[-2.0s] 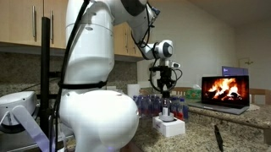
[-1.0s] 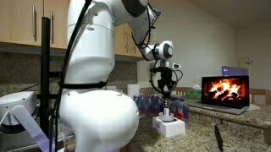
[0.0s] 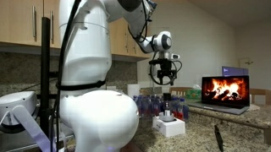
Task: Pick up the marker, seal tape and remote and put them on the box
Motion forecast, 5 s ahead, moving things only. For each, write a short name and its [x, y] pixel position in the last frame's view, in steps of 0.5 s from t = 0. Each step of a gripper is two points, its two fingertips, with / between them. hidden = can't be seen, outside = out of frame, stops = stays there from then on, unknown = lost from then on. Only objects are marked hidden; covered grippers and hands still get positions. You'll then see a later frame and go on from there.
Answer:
gripper: [172, 86]/[162, 85] [195, 74]/[183, 73] [237, 98]/[215, 96] [238, 116]/[216, 114] [232, 119]/[211, 118] [229, 125]/[211, 124] [223, 132]/[206, 130] [225, 136]/[206, 132] [223, 129]/[204, 126] [210, 126]/[193, 124] [207, 130]/[190, 127]

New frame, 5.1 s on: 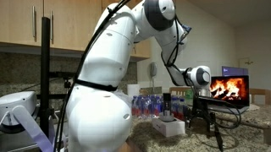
gripper: [208, 132]/[190, 128] [215, 139]/[196, 133] [218, 122]/[199, 118] [210, 124]/[193, 120] [211, 135]/[193, 129] [222, 135]/[202, 127] [224, 130]/[205, 122] [221, 132]/[203, 124] [224, 133]/[205, 126] [223, 134]/[204, 127] [222, 135]/[203, 128]

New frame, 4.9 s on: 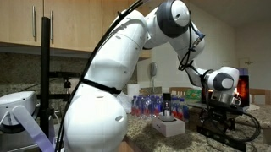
gripper: [222, 135]/[204, 128] [218, 134]/[200, 126] [212, 128]/[193, 122] [213, 128]/[194, 123] [210, 135]/[192, 128] [213, 136]/[195, 129] [224, 128]/[205, 122] [217, 130]/[199, 124] [207, 130]/[190, 122] [208, 135]/[190, 127] [212, 138]/[194, 129]

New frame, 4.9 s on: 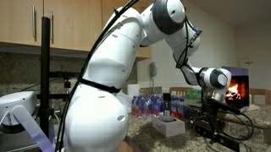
gripper: [210, 138]/[192, 129] [216, 131]/[198, 124] [223, 125]/[205, 119] [227, 130]/[208, 125] [234, 124]/[213, 121] [246, 126]/[225, 124] [243, 123]/[229, 124] [219, 123]/[209, 125] [221, 111]/[210, 114] [218, 119]/[208, 122] [215, 129]/[207, 132]

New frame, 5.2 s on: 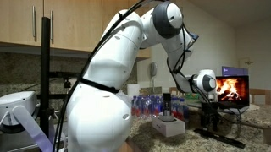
long black remote: [219, 138] [219, 138] [219, 138] [214, 135] [205, 109] [191, 88] [176, 80] [164, 86] [164, 87] [166, 88] [166, 91]
gripper: [215, 131]/[207, 135] [215, 136]/[209, 139] [215, 136]/[212, 138] [210, 133]/[207, 135] [206, 109]/[199, 110] [201, 85]/[193, 86] [177, 79]/[170, 81] [166, 88]/[161, 88] [167, 87]/[162, 88] [169, 89]/[163, 88] [170, 92]/[164, 92]

